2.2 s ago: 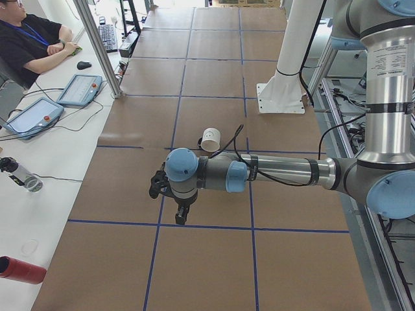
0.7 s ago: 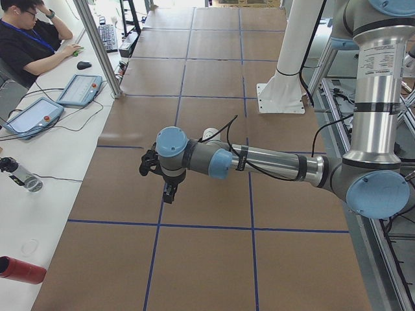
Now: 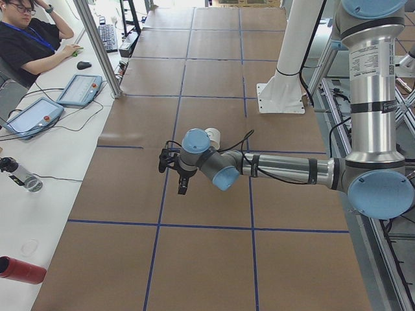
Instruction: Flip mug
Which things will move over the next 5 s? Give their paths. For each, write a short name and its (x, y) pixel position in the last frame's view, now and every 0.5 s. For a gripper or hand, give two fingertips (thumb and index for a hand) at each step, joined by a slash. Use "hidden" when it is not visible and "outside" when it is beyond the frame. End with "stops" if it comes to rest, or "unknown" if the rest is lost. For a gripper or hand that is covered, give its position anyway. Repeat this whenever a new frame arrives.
white mug with black handle: (210, 139) (210, 139) (210, 139) (210, 139) (210, 139) (210, 139) (211, 134) (212, 126) (211, 115) (210, 105) (211, 96)
human hand on the right: (33, 3)/(27, 0) (31, 4)/(25, 1) (29, 5)/(24, 1) (27, 6)/(21, 2) (24, 8)/(18, 3) (23, 8)/(18, 3) (26, 11)/(21, 7) (29, 15)/(23, 11) stops
robot's left gripper: (186, 190)/(188, 170) (202, 184)/(203, 165) (213, 165)/(214, 146) (210, 156)/(213, 138) (204, 146)/(207, 129) (209, 143)/(212, 127) (216, 133)/(217, 127) (219, 118)/(219, 117) (217, 109)/(217, 108) (210, 95)/(210, 94) (210, 90)/(210, 89)

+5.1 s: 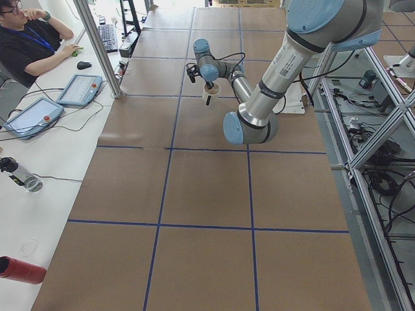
white mug with black handle: (211, 93) (215, 93) (219, 92) (222, 91) stops
robot's left gripper: (210, 89)/(210, 88) (214, 88)/(214, 87) (223, 88)/(222, 87) (223, 87)/(221, 79) (217, 86)/(215, 74) (192, 113)/(195, 100) (174, 160)/(182, 145) (174, 216)/(186, 196) (175, 232)/(185, 208) stops

